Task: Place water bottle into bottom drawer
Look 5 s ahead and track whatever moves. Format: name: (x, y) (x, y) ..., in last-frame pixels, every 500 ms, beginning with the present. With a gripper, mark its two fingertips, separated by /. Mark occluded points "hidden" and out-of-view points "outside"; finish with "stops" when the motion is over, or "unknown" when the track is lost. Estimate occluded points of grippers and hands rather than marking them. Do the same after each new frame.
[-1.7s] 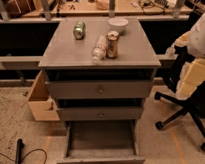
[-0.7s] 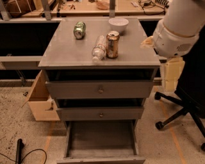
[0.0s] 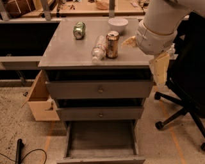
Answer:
clear plastic water bottle: (99, 48) (99, 48) (99, 48) (99, 48) (99, 48) (98, 48) (95, 48) (89, 49) (79, 49) (85, 49) (90, 49)
orange soda can: (112, 45) (112, 45) (112, 45) (112, 45) (112, 45) (112, 44) (110, 43) (109, 41) stops
robot gripper with yellow fingers: (121, 45)/(161, 88) (111, 38)/(152, 77) (100, 33)/(141, 68) (88, 30)/(129, 59) (76, 27)/(117, 50) (79, 28)/(117, 50) (82, 30)/(116, 49) (84, 35)/(116, 52) (83, 37)/(116, 54) (73, 37)/(109, 52) (62, 36)/(101, 51)

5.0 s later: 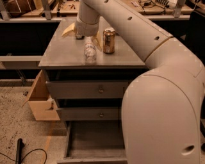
clear plastic water bottle: (90, 49) (86, 50) (83, 50) (83, 51) (84, 51) (85, 52) (95, 65) (106, 81) (113, 92) (114, 110) (115, 128)
robot gripper with yellow fingers: (62, 36)/(101, 51) (68, 42)/(97, 52) (75, 48)/(93, 53) (76, 52)/(91, 55) (77, 53)/(90, 57) (78, 53)/(91, 58) (87, 63)/(100, 71) (99, 78)/(111, 87) (106, 89)/(119, 98) (109, 106)/(118, 117) (111, 123)/(117, 136)

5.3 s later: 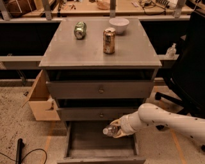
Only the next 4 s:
clear plastic water bottle: (112, 130) (109, 129) (109, 130) (109, 133) (109, 136) (108, 138) (107, 141) (109, 147) (111, 152)
robot gripper with yellow fingers: (110, 124)/(114, 137) (108, 124)/(111, 136) (108, 125)/(110, 137) (110, 129)/(109, 141) (110, 131)/(109, 144) (109, 133)/(108, 147) (108, 135)/(107, 150) (111, 136)/(111, 149) (114, 136)/(114, 147)

